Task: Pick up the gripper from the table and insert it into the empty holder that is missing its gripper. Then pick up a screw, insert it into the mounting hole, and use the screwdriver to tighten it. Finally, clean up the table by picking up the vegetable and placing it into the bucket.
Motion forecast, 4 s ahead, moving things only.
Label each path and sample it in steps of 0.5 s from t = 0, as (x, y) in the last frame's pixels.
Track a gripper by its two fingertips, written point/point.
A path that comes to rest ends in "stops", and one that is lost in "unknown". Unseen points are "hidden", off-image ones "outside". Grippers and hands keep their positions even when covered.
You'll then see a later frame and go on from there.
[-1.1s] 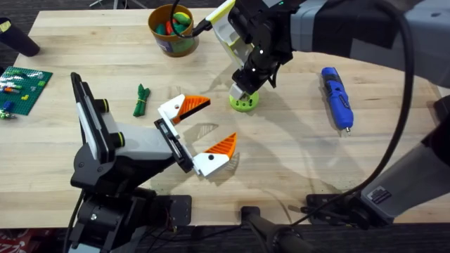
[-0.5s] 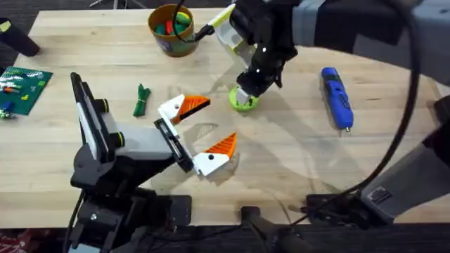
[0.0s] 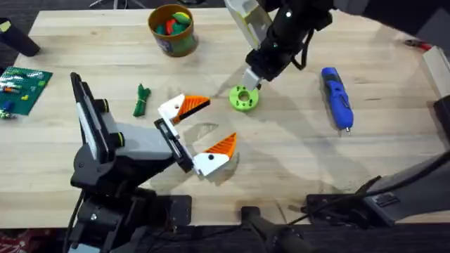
right gripper: (247, 86)/(257, 88) (245, 99)/(255, 100) (243, 104)/(253, 105) (242, 106)/(252, 106) (242, 104)/(252, 105) (242, 102)/(252, 104) (242, 101)/(252, 104) (243, 97)/(253, 100) (247, 88)/(258, 89)

